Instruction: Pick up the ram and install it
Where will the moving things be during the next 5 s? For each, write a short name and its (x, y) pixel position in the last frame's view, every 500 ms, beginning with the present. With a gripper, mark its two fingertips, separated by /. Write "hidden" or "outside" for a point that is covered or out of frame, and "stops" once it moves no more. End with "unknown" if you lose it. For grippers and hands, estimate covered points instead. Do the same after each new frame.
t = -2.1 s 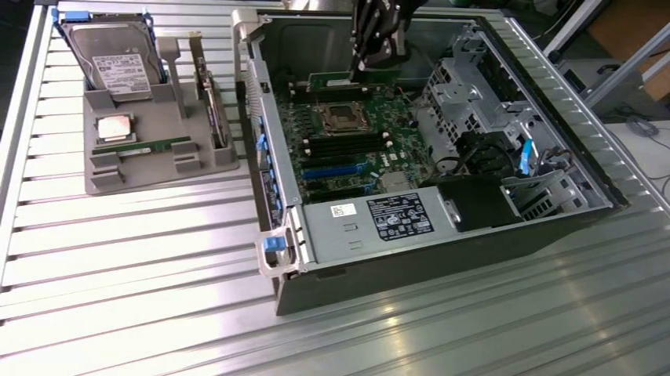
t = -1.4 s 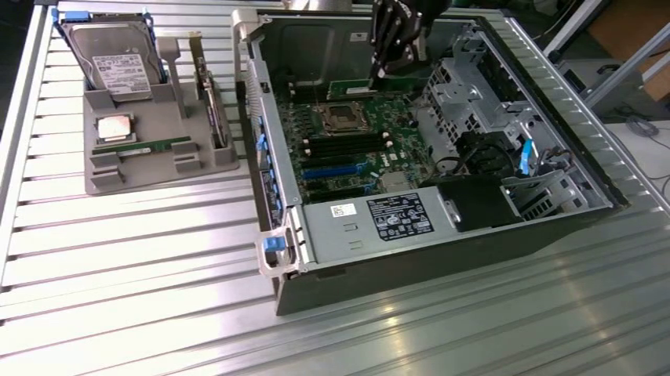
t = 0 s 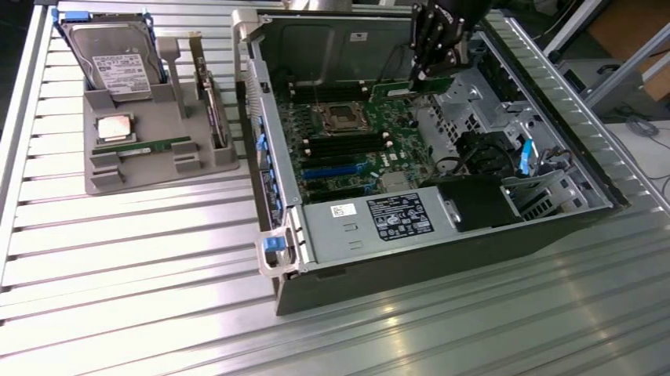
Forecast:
green RAM stick: (411, 90) (415, 90) (411, 94) (401, 100) (388, 108) (375, 118) (364, 127) (357, 134) (353, 140) stops
gripper: (416, 88)/(417, 90) (420, 88)/(421, 90) (409, 94)/(410, 96) (402, 101)/(403, 102) (383, 109)/(383, 111) (376, 117)/(377, 119) (363, 127)/(363, 129) (358, 135)/(358, 137) (354, 140)/(355, 141) stops

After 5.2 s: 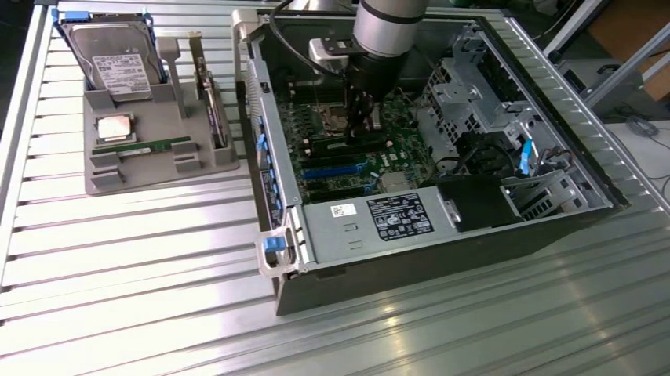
gripper: (352, 143)/(352, 145) (352, 144)/(353, 146) (352, 145)/(353, 146) (353, 145)/(353, 147) (352, 147)/(353, 149) (352, 145)/(353, 151) (357, 133)/(358, 137) (376, 133)/(376, 134) (394, 132)/(395, 132) (405, 128)/(405, 129) (425, 123)/(425, 124)

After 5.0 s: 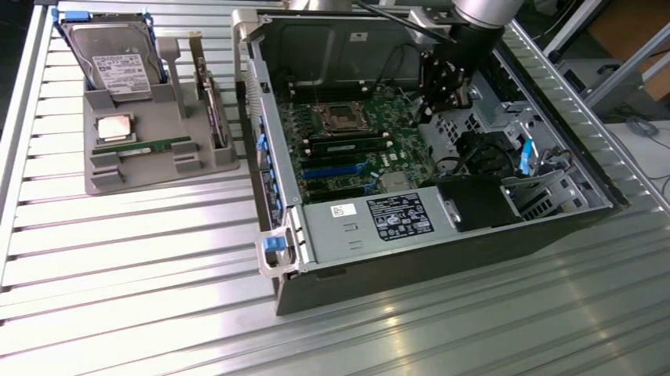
gripper: (425, 123)/(425, 124) (433, 109)/(434, 110) (434, 107)/(434, 107) (402, 118)/(403, 118) (399, 124)/(399, 124) (392, 128)/(392, 128) (388, 137)/(388, 138) (388, 137)/(388, 137) (382, 130)/(382, 131) (355, 137)/(355, 137) (333, 142)/(333, 142)

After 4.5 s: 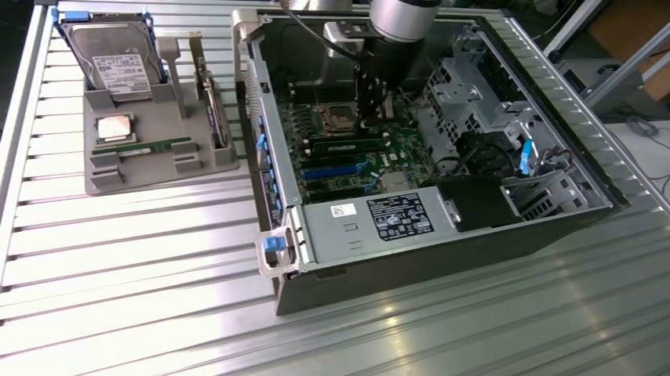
gripper: (355, 137)/(355, 137) (333, 142)/(333, 142) (332, 144)/(332, 144) (332, 143)/(332, 144) (332, 143)/(332, 144) (347, 140)/(347, 140) (366, 138)/(366, 138) (383, 136)/(383, 136) (395, 131)/(395, 131) (404, 127)/(404, 128) (410, 122)/(411, 122)

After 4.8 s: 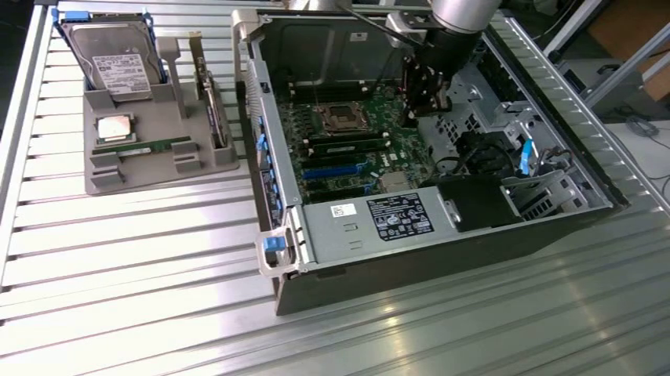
gripper: (408, 124)/(409, 124) (414, 117)/(414, 118) (424, 108)/(424, 108) (436, 102)/(436, 102) (441, 93)/(441, 93) (445, 87)/(445, 87) (444, 87)/(445, 87) (443, 87)/(443, 87) (441, 87)/(441, 87) stops

